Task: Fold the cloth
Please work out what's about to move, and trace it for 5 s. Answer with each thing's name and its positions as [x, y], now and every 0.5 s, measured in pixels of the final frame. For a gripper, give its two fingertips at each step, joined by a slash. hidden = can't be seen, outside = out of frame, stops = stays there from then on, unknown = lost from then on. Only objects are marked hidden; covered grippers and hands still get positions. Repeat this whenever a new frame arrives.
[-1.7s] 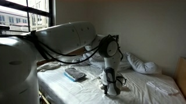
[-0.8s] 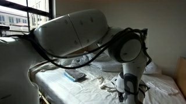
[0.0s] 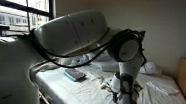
gripper: [112, 91]/[114, 100] [106, 87]/[107, 96] [95, 81]/[95, 88] [96, 81]/[97, 88] [96, 81]/[97, 88] [97, 81]/[98, 88] [99, 82]/[99, 90] [102, 82]/[103, 89] [102, 83]/[103, 91] [102, 83]/[102, 90] [100, 82]/[101, 88]

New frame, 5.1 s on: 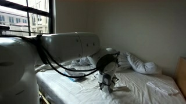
gripper: [100, 82]/[101, 87] [100, 83]/[100, 84] [99, 83]/[99, 84] [99, 82]/[99, 83] [103, 76]/[103, 77] [105, 75]/[105, 76] [107, 77]/[108, 77] [110, 75]/[110, 75] [108, 74]/[109, 74] [110, 69]/[111, 71] [111, 62]/[114, 66]

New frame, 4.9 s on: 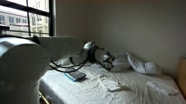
off-white cloth: [112, 84] [112, 84] [112, 84] [112, 84] [112, 84] [112, 84] [112, 84] [112, 84] [112, 84] [111, 84] [108, 85]
gripper: [111, 63]/[114, 66] [109, 67]/[112, 72] [106, 75]/[108, 80] [108, 74]/[110, 80] [109, 78]/[111, 83] [112, 84]/[113, 90] [111, 87]/[112, 93] [109, 87]/[109, 94] [108, 88]/[108, 92] [107, 89]/[107, 90] [101, 88]/[101, 89]

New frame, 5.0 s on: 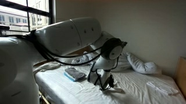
off-white cloth: [108, 85] [99, 86] [95, 86] stops
gripper: [101, 88]/[101, 89] [88, 86]/[88, 87] [83, 87]/[83, 89] [83, 86]/[83, 92] [89, 80]/[90, 88] [91, 74]/[93, 81] [91, 75]/[93, 81] [95, 76]/[97, 82] [99, 78]/[102, 84] [101, 80]/[103, 86] [101, 82]/[103, 89]

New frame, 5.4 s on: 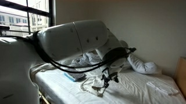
gripper: [102, 80]/[103, 87] [101, 81]/[102, 88] [99, 81]/[99, 88] [100, 81]/[100, 86] [100, 82]/[100, 83] [101, 80]/[101, 81] [102, 79]/[102, 79] [104, 81]/[104, 82] [103, 81]/[103, 81] [104, 82]/[104, 83] [105, 82]/[106, 84]

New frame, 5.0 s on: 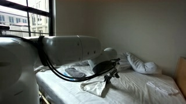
gripper: [105, 82]/[106, 84] [104, 79]/[106, 83] [107, 73]/[109, 78] [108, 68]/[110, 73] [103, 67]/[106, 73] [96, 70]/[98, 76] [89, 73]/[92, 78] [86, 72]/[91, 75] [90, 68]/[96, 69] [91, 67]/[96, 66] [91, 69]/[97, 68]

